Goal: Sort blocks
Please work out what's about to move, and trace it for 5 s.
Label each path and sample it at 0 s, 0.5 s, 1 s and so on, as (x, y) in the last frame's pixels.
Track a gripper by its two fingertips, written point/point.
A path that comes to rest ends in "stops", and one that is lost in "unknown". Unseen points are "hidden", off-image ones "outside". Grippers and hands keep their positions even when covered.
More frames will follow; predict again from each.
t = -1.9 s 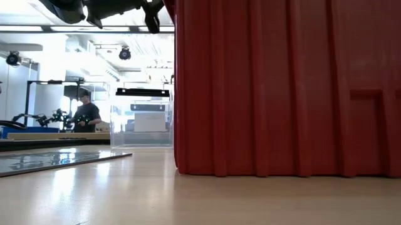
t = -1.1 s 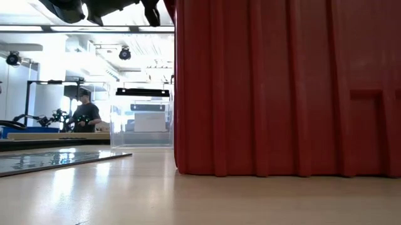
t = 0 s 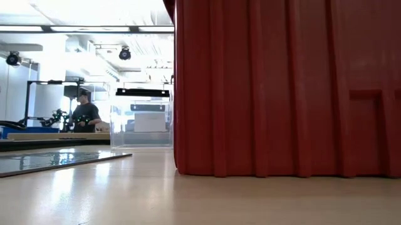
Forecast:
long gray slotted divider: hidden hidden (81, 41) (81, 111) (78, 119) (78, 119) (78, 118) (79, 118) (83, 120) (91, 121) (91, 86)
large red ribbed bin: (291, 87) (291, 87) (291, 87) (291, 87) (291, 87) (291, 87) (291, 87) (293, 87) (300, 89) stops
black robot gripper: outside outside outside outside outside (11, 66)/(18, 65) (18, 72)/(24, 73) (22, 75)/(31, 78) (15, 63)/(41, 73) (22, 63)/(48, 72) (48, 22)/(55, 28)

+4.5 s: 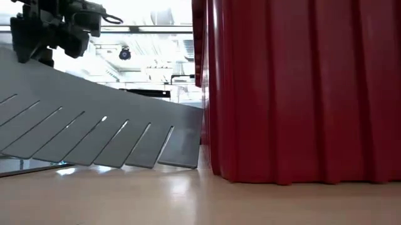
long gray slotted divider: (91, 121) (91, 86) (91, 86) (94, 108) (94, 109) (94, 110) (94, 110) (94, 109) (94, 104) (94, 72) (104, 49)
black robot gripper: (22, 63)/(48, 72) (48, 22)/(55, 28) outside outside (37, 58)/(41, 57) (41, 61)/(45, 61) (34, 67)/(40, 67) (18, 70)/(26, 69) (3, 59)/(11, 59) (43, 14)/(48, 16) outside

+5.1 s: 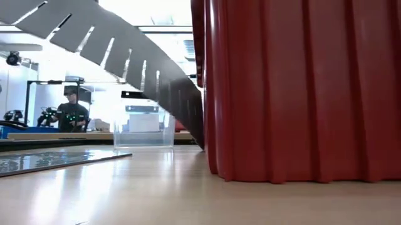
long gray slotted divider: (107, 45) (100, 55) (97, 108) (97, 108) (98, 105) (100, 103) (98, 108) (102, 102) (96, 111) (94, 126) (91, 141)
black robot gripper: outside outside outside (63, 59)/(68, 59) (70, 67)/(76, 67) (79, 60)/(85, 60) (83, 44)/(88, 43) (86, 60)/(92, 60) (95, 37)/(101, 36) (99, 47)/(106, 47) (103, 57)/(110, 58)

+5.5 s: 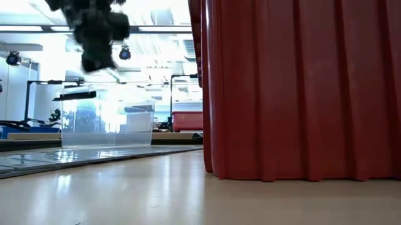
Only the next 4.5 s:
clear plastic box with black latches: (108, 117) (108, 117) (108, 117) (112, 114) (111, 97) (104, 86) (105, 91) (102, 93) (85, 87) (77, 98)
black robot gripper: (108, 67)/(115, 68) (103, 79)/(109, 75) (108, 99)/(117, 94) (105, 97)/(110, 97) (94, 63)/(98, 64) (77, 48)/(81, 50) (57, 63)/(62, 65) (34, 78)/(40, 79) (5, 89)/(11, 89) outside

